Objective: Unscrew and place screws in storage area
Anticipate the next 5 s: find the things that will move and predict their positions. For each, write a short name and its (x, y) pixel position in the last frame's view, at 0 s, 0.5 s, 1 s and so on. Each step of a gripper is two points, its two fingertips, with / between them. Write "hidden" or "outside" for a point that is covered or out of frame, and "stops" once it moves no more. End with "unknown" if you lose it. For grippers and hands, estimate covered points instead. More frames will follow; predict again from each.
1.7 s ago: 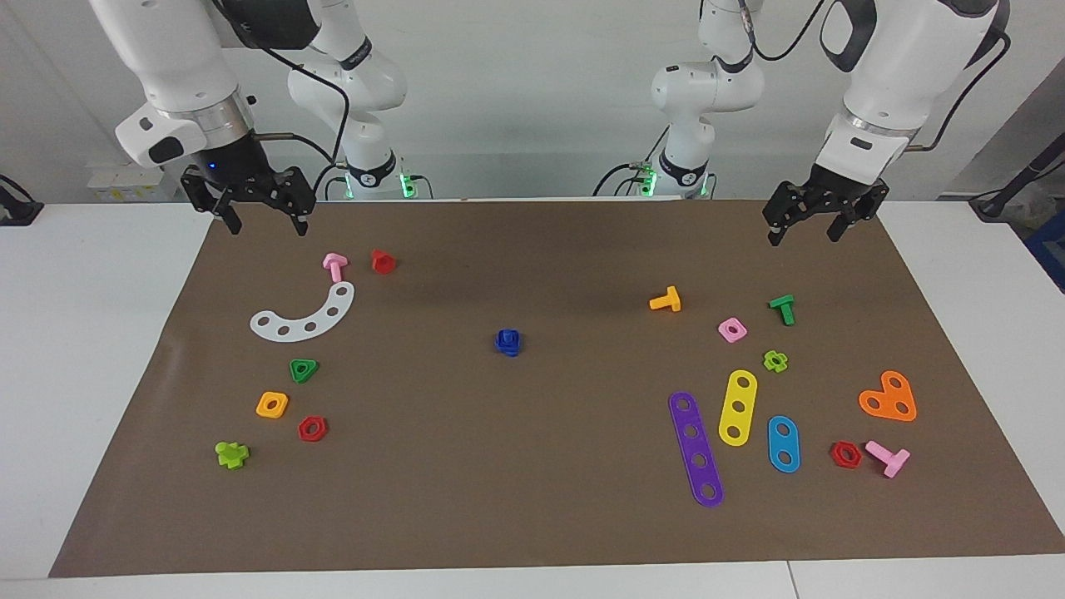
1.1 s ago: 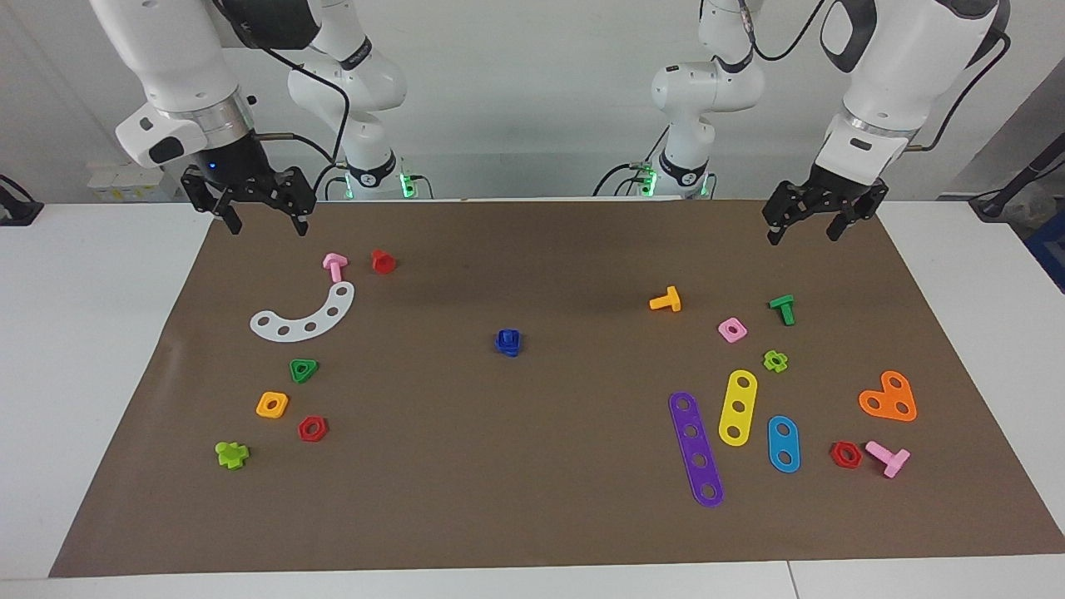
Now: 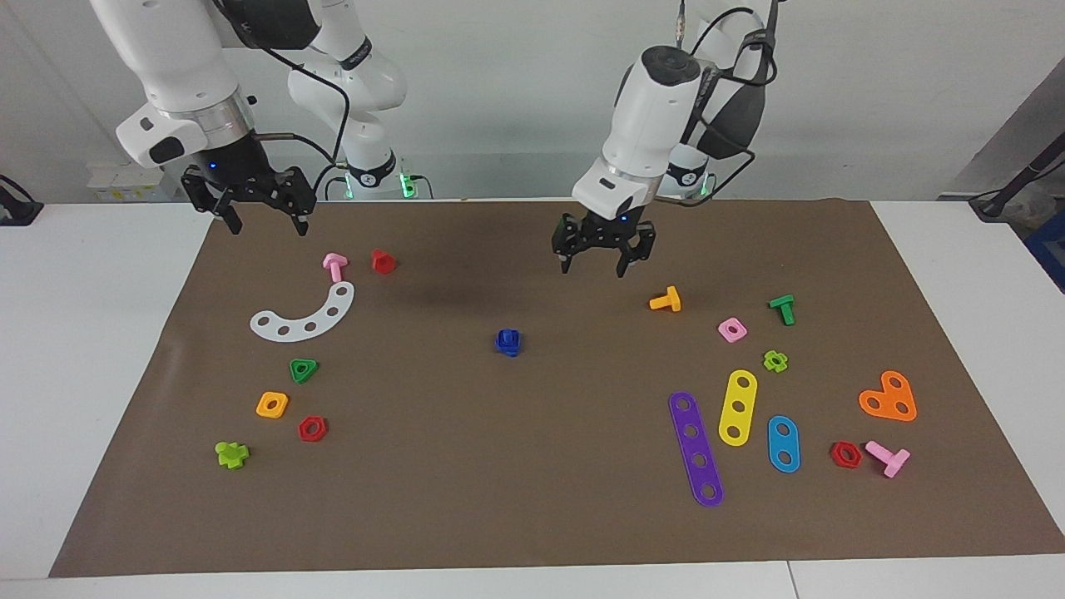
robot's left gripper: (570, 270)/(620, 273) (508, 296)/(556, 303) (475, 324)/(519, 332) (487, 330)/(528, 337) (486, 333)/(527, 340) (490, 338)/(528, 344) (488, 337)/(526, 343) (488, 337)/(523, 343) (494, 340)/(517, 344) (498, 337)/(519, 341) (499, 333)/(522, 336)

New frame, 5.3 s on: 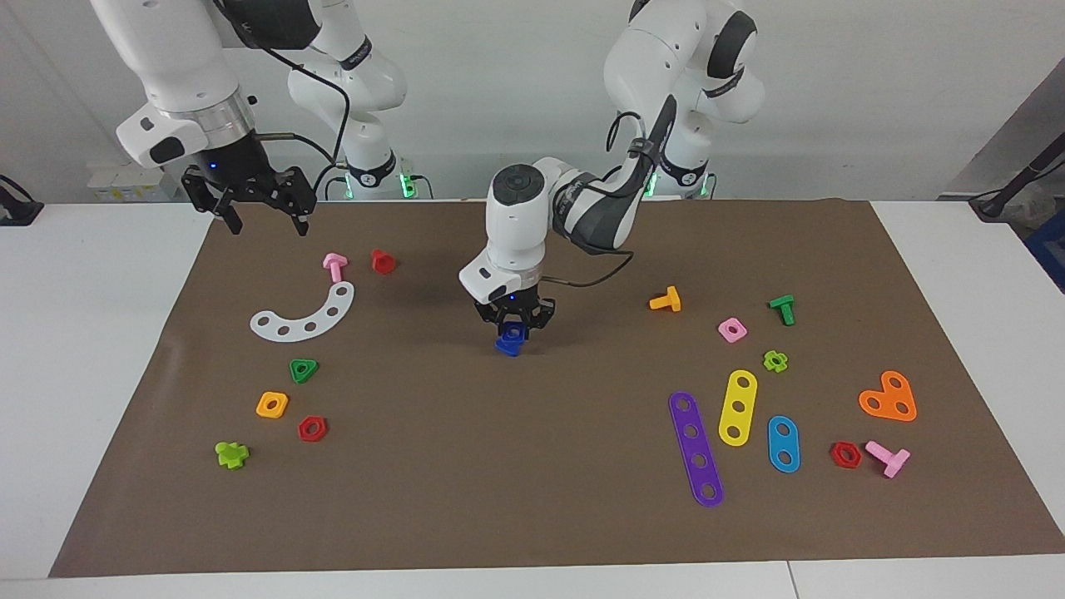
blue square nut: (513, 331) (650, 377) (698, 369) stops
blue screw: (508, 344) (508, 344) (508, 344) (508, 344) (508, 344) (508, 344) (504, 345) (488, 349) (435, 358) (381, 367) (359, 371)
robot's left gripper: (532, 349)/(556, 350) (654, 380)/(679, 381) (688, 366)/(711, 368) (684, 356)/(723, 360) (743, 323)/(787, 323) (797, 245)/(845, 241) (811, 228)/(864, 225) (810, 230)/(867, 227) (813, 228)/(870, 225) (805, 239)/(858, 236) (813, 227)/(871, 224)
robot's right gripper: (239, 229)/(301, 231) (246, 230)/(307, 231) (298, 253)/(358, 250) (399, 293)/(451, 289) (471, 331)/(516, 328) (492, 344)/(530, 341) (498, 344)/(521, 343) (499, 345)/(508, 344) (428, 356)/(437, 357) (362, 366)/(371, 367) (353, 370)/(362, 371)

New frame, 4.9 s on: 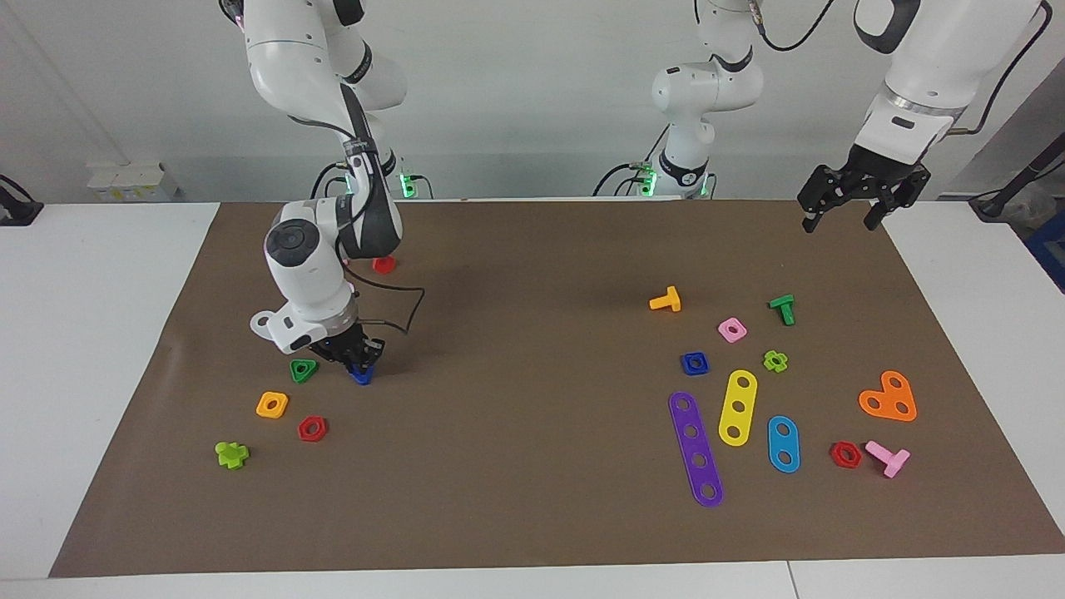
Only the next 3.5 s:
robot's right gripper: (353, 370)/(363, 371) (335, 364)/(369, 368) (290, 320)/(342, 324) (237, 254)/(298, 255) (217, 226)/(281, 229) (225, 222)/(287, 225) stops

